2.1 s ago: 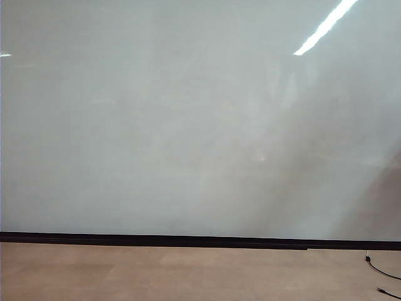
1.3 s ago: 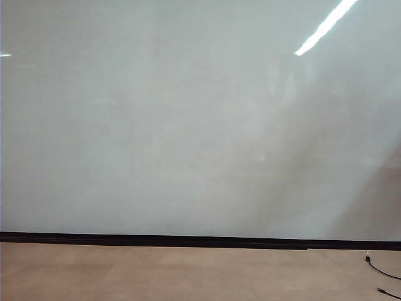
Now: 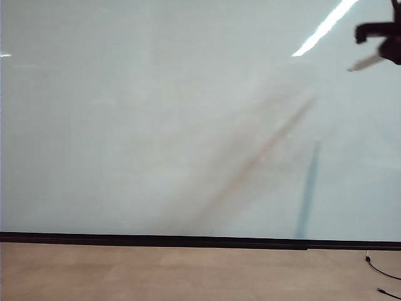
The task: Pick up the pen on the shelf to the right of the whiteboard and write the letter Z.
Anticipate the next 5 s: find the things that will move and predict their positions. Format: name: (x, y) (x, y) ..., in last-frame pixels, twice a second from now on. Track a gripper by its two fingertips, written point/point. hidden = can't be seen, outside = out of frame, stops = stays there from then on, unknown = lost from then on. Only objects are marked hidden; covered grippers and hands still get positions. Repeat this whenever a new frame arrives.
white marker pen: (371, 61) (247, 36) (192, 30) (172, 29) (174, 30) (176, 29) (183, 27) (196, 29) (215, 27) (190, 24) (170, 68)
robot's right gripper: (385, 49)/(390, 49) (257, 27)/(260, 27) (190, 23)/(194, 24) (176, 18)/(179, 19) (181, 24)/(185, 25) (183, 23)/(187, 24) (191, 20)/(195, 21) (205, 21)/(209, 21) (228, 18)/(231, 19) (203, 12)/(206, 13) (169, 70)/(172, 70)

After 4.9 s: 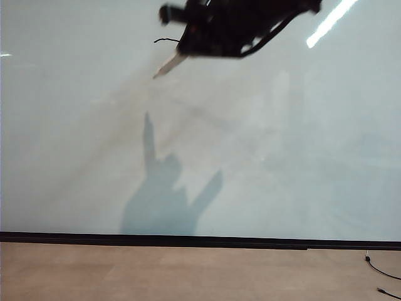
white marker pen: (172, 63) (164, 80) (168, 87) (170, 86) (177, 76) (188, 59) (199, 41) (212, 21) (210, 24) (172, 70) (170, 86)
robot's right gripper: (177, 52)/(181, 52) (167, 73)/(171, 73) (170, 79)/(174, 79) (175, 79)/(178, 79) (183, 65)/(187, 65) (194, 46)/(197, 46) (205, 26)/(209, 26) (218, 4)/(222, 4) outside (174, 53)/(178, 54) (174, 74)/(177, 75)

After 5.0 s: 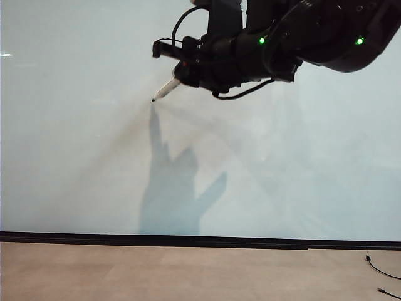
white marker pen: (170, 87) (167, 81) (169, 86) (181, 85) (192, 84) (214, 81) (218, 61) (261, 33) (343, 19) (375, 34) (386, 61)
robot's right gripper: (173, 75)/(177, 76) (171, 69)/(174, 70) (175, 76)/(178, 77) (178, 79)/(181, 80) (187, 78)/(190, 79) (223, 68)/(226, 69) (237, 67)/(240, 67) (255, 16)/(259, 17) outside outside outside

